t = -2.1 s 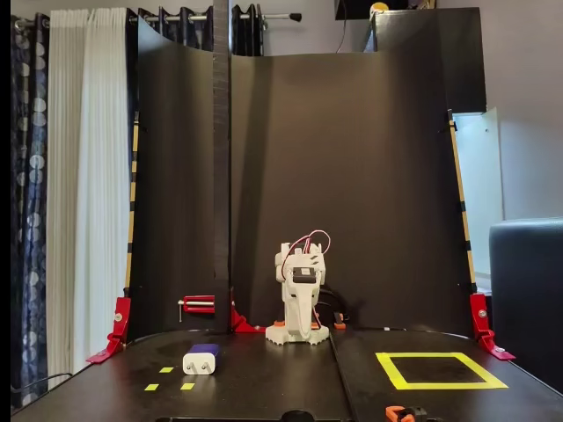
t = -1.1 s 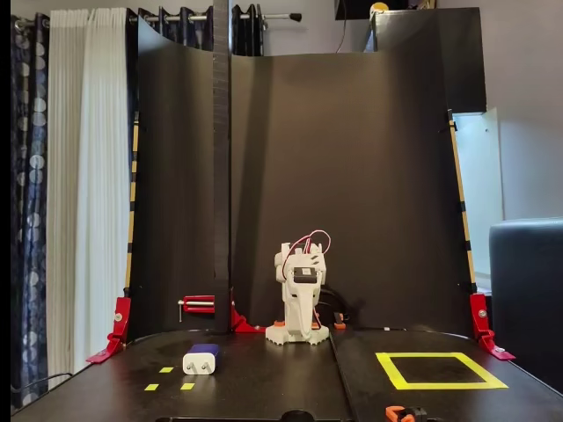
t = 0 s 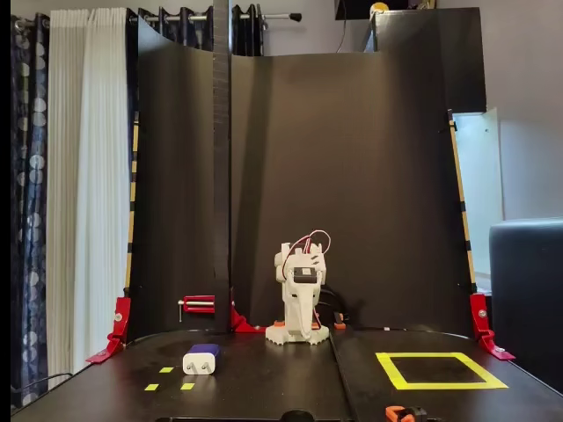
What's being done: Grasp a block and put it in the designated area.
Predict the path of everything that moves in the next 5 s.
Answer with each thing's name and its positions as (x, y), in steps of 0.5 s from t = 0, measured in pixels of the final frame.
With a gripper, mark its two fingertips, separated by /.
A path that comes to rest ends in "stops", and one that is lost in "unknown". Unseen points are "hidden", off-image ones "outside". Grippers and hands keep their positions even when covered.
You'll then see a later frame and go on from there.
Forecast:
gripper: (309, 339)/(309, 339) (309, 339)/(309, 339) (306, 339)/(306, 339) (287, 315)/(287, 315) (265, 291)/(265, 291) (243, 302)/(243, 302) (213, 314)/(213, 314) (184, 334)/(184, 334) (181, 342)/(186, 342) (179, 342)/(219, 344) (182, 353)/(222, 353)

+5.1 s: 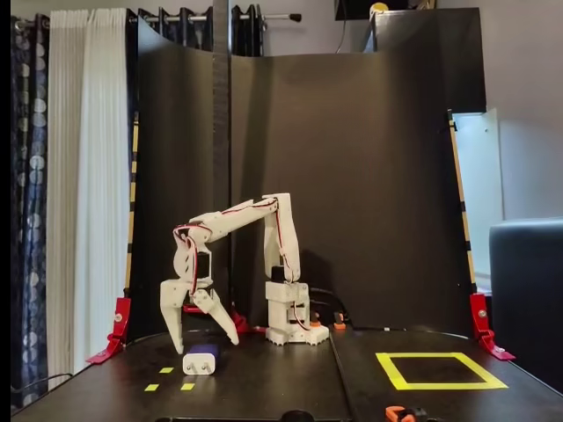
blue and white charger block: (201, 360) (197, 360) (193, 360) (194, 355) (202, 335) (220, 331) (258, 336) (313, 338) (372, 338) (415, 341) (432, 353)
gripper: (181, 355)/(221, 356) (177, 370)/(218, 370) (177, 373)/(203, 373) (178, 372)/(202, 372) (187, 343)/(212, 345) (203, 343)/(228, 345) (244, 350)/(270, 352) (308, 351)/(335, 351) (367, 351)/(394, 352) (404, 353)/(430, 353) (422, 366)/(449, 366)

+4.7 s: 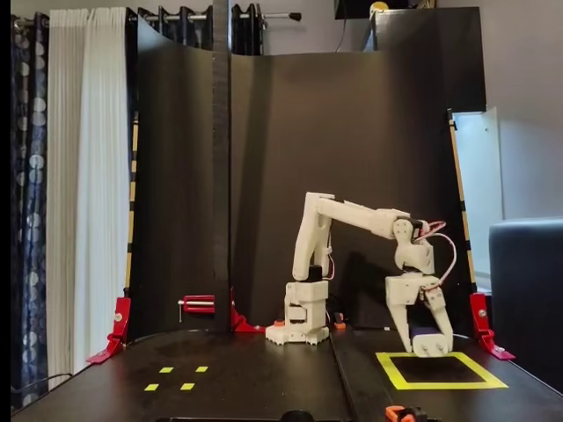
blue and white charger block: (428, 343) (435, 360) (436, 360) (437, 360) (431, 360) stops
gripper: (416, 354)/(442, 355) (423, 373)/(450, 374) (423, 381)/(450, 383) (421, 378)/(448, 380) (413, 374)/(442, 378) (410, 370)/(452, 375) (412, 321)/(454, 318) (403, 282)/(434, 273) (376, 255)/(376, 255) (336, 240)/(336, 240) (311, 250)/(311, 249)

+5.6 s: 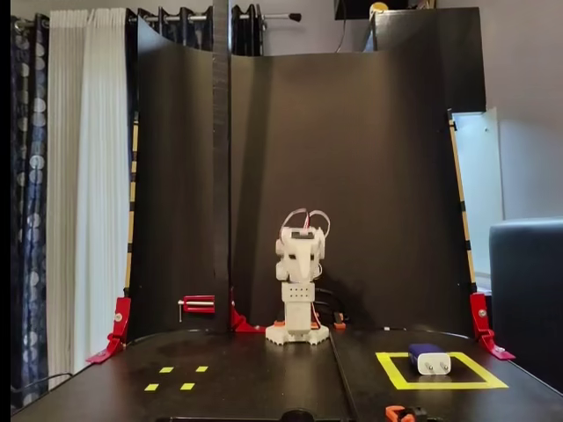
gripper: (308, 283)/(308, 282) (306, 311)/(306, 311) (307, 334)/(307, 334) (307, 339)/(307, 339) stops

